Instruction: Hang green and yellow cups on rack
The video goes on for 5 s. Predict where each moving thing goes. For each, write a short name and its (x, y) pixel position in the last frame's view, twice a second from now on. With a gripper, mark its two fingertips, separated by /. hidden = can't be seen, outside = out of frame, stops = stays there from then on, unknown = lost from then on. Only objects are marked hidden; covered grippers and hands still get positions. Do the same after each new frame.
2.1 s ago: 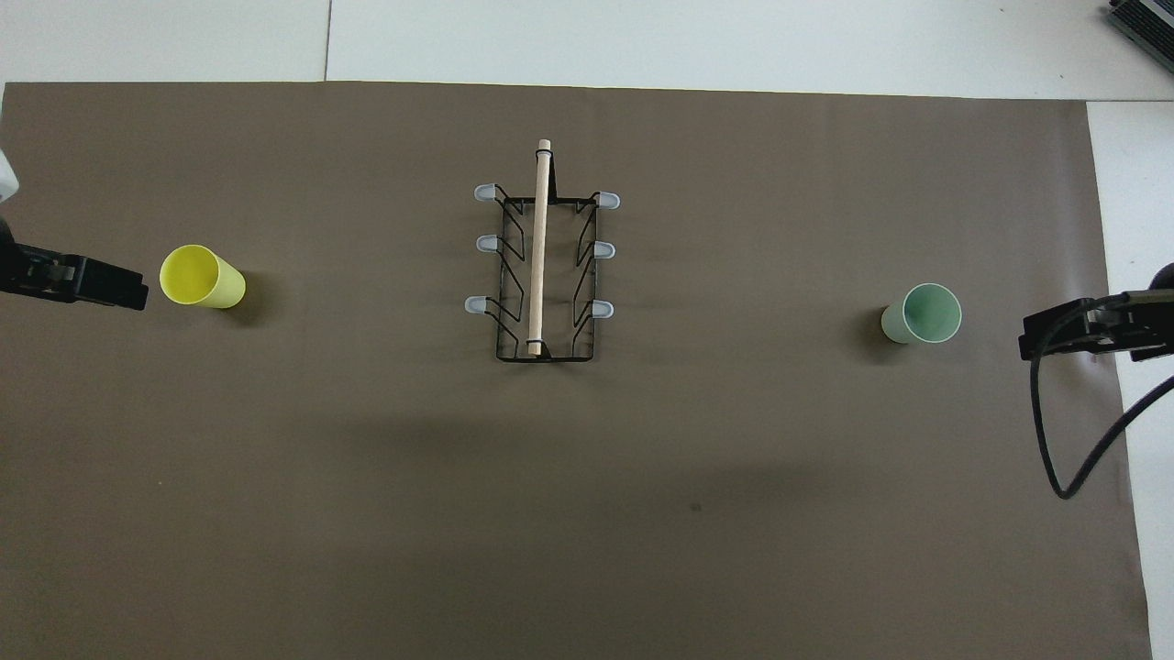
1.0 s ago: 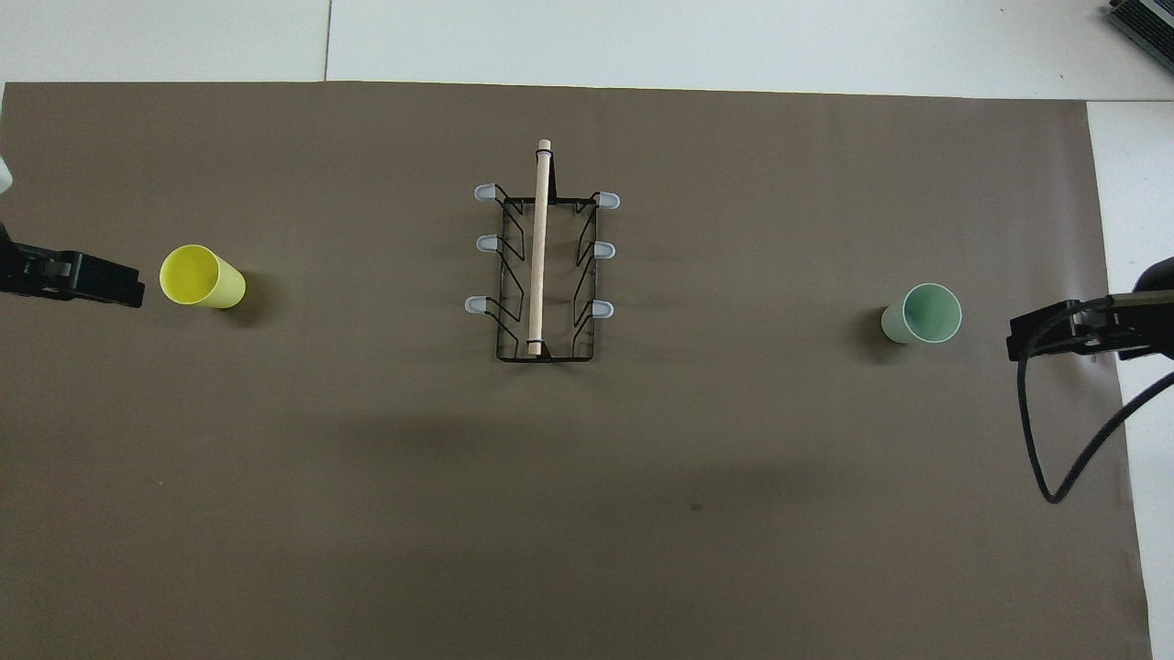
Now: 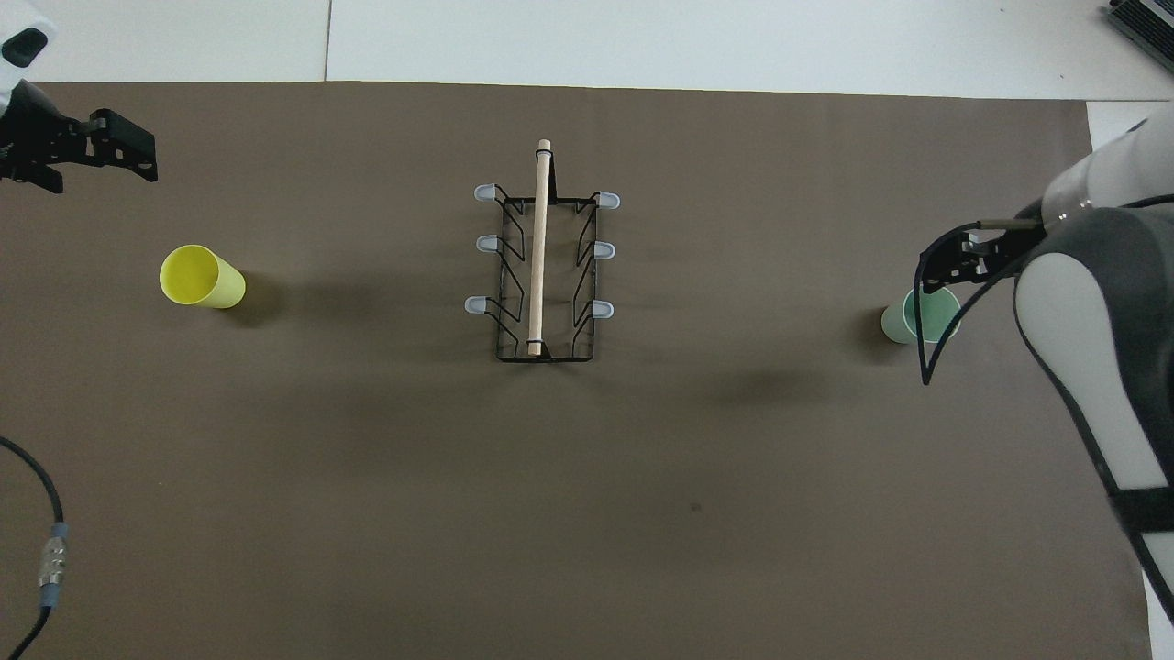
yellow cup: (202, 277) (202, 277) (202, 277) (202, 277) (202, 277) (202, 277) (206, 274) (209, 270) (198, 261) (165, 239) (133, 218)
green cup: (921, 313) (921, 313) (921, 313) (921, 313) (921, 313) (921, 313) (921, 313) (921, 313) (921, 313) (923, 308) (926, 288)
robot's left gripper: (147, 171)/(58, 183) (157, 151)/(102, 207) (163, 177)/(135, 243) (142, 203)/(138, 269) (132, 242)/(141, 306) (167, 260)/(192, 316) (211, 252)/(243, 303) (219, 257)/(243, 295) (206, 245)/(230, 284) (155, 210)/(181, 257) (124, 186)/(139, 242)
robot's right gripper: (1015, 287)/(930, 282) (932, 254)/(860, 277) (876, 263)/(848, 324) (864, 294)/(873, 360) (873, 308)/(896, 370) (889, 299)/(911, 360) (894, 294)/(917, 353) (892, 290)/(917, 348) (900, 282)/(925, 340) (917, 283)/(937, 327) (921, 265)/(933, 311)

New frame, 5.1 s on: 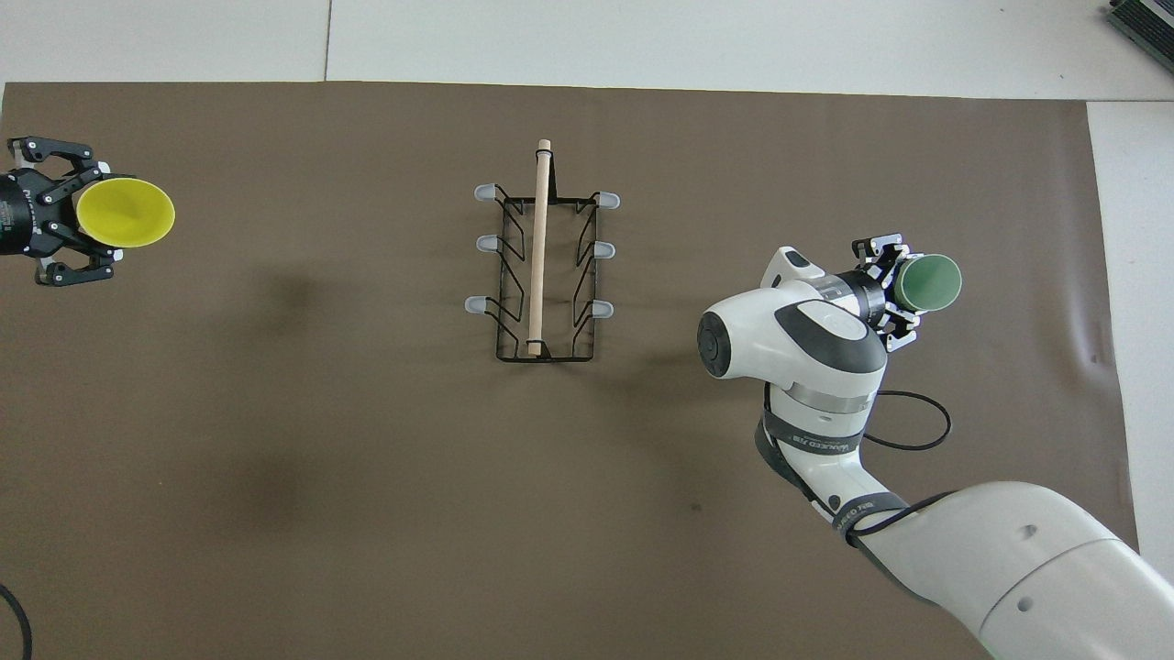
yellow cup: (125, 213) (166, 209) (243, 210) (327, 217) (410, 239) (430, 256) (435, 269) (439, 274) (453, 285) (465, 294) (481, 308)
green cup: (926, 282) (954, 274) (918, 271) (875, 263) (838, 244) (809, 262) (753, 294) (697, 307) (646, 313) (633, 314) (629, 302)
robot's left gripper: (125, 179)/(135, 236) (166, 171)/(159, 228) (221, 168)/(196, 222) (337, 174)/(297, 214) (407, 200)/(364, 236) (456, 236)/(412, 268) (456, 244)/(413, 278) (460, 249)/(417, 281) (469, 256)/(427, 288) (478, 266)/(437, 297) (489, 259)/(426, 298)
robot's right gripper: (919, 255)/(926, 303) (949, 248)/(933, 301) (944, 257)/(910, 306) (885, 250)/(845, 290) (832, 233)/(802, 273) (800, 242)/(775, 291) (731, 275)/(706, 326) (655, 290)/(628, 336) (644, 283)/(616, 328) (625, 292)/(598, 337) (624, 276)/(595, 322)

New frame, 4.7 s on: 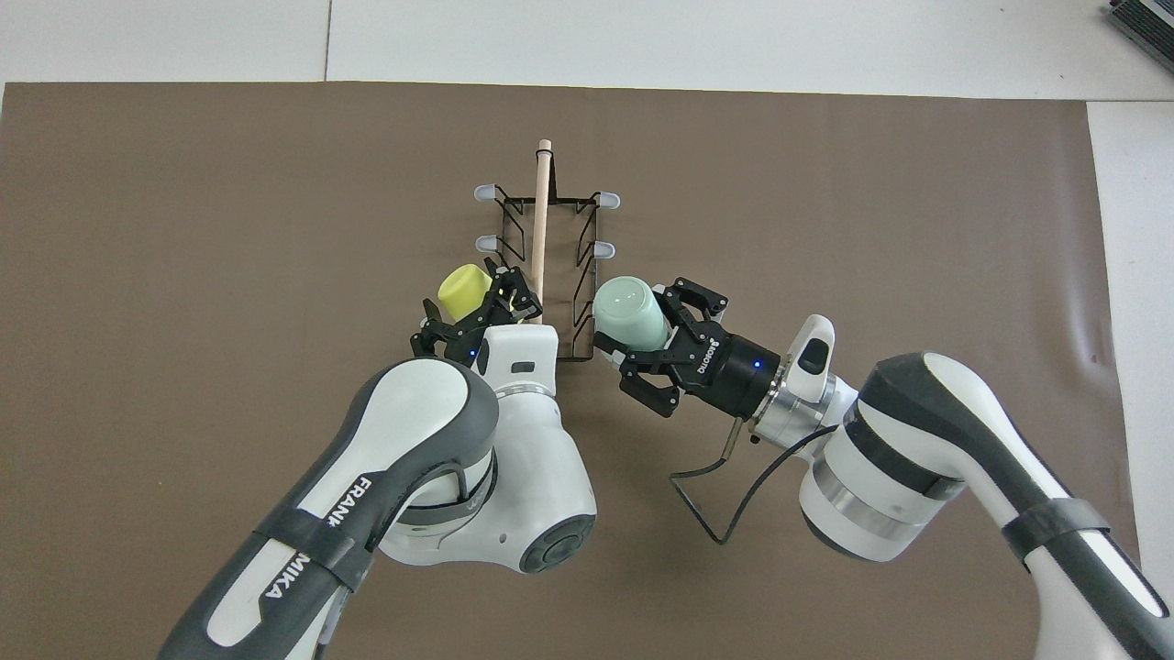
yellow cup: (470, 297) (481, 308) hidden (488, 313) stops
green cup: (629, 315) (628, 302) (621, 302) (607, 306) (595, 305) (597, 309) (599, 314) stops
robot's left gripper: (487, 263)/(429, 302) (481, 249)/(415, 288) (441, 236)/(365, 267) (381, 232)/(295, 242) (300, 240)/(211, 236) (169, 265)/(76, 249) (83, 252)/outside (84, 259)/outside (91, 271)/outside (83, 287)/outside (92, 297)/outside
robot's right gripper: (624, 288)/(596, 333) (623, 274)/(595, 321) (619, 274)/(590, 320) (600, 277)/(571, 323) (593, 277)/(565, 322) (595, 279)/(567, 324) (609, 272)/(570, 333) (688, 236)/(643, 297) (839, 190)/(805, 263) (942, 194)/(929, 269) (992, 203)/(982, 281)

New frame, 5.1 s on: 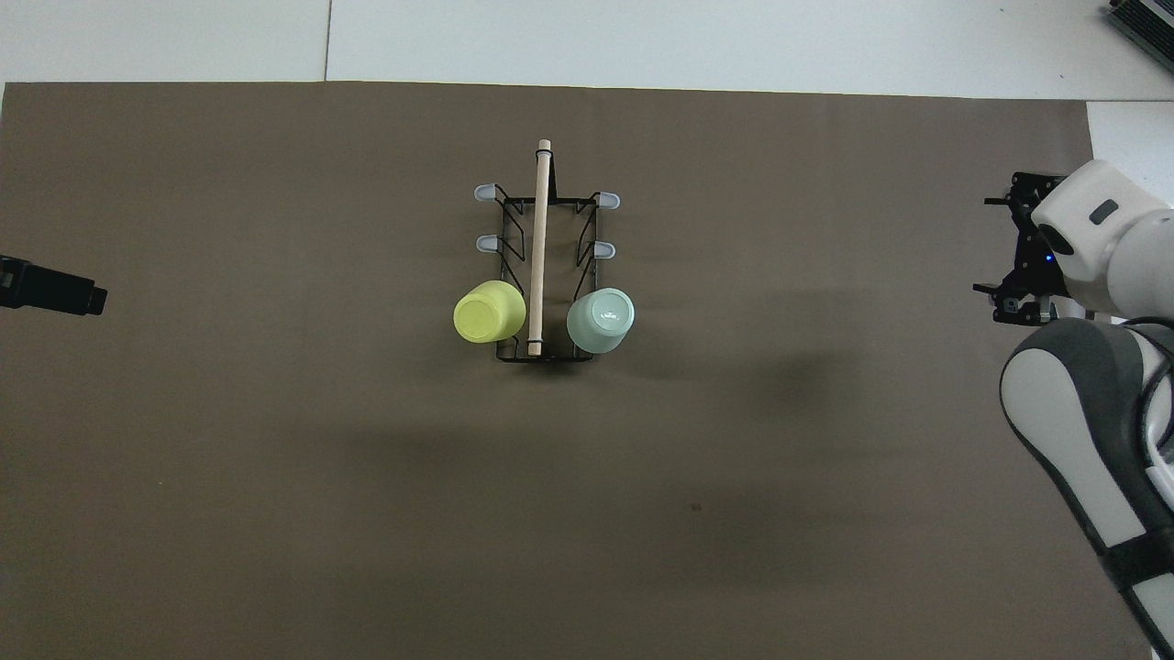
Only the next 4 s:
robot's right gripper: (994, 204)/(983, 282) (998, 207)/(952, 280) (1043, 244)/(961, 286) (1123, 315)/(1024, 327) (1135, 344)/(1034, 351) (1094, 343)/(996, 340) (1095, 340)/(997, 341) (1117, 341)/(1018, 340) (1111, 326)/(1009, 329)

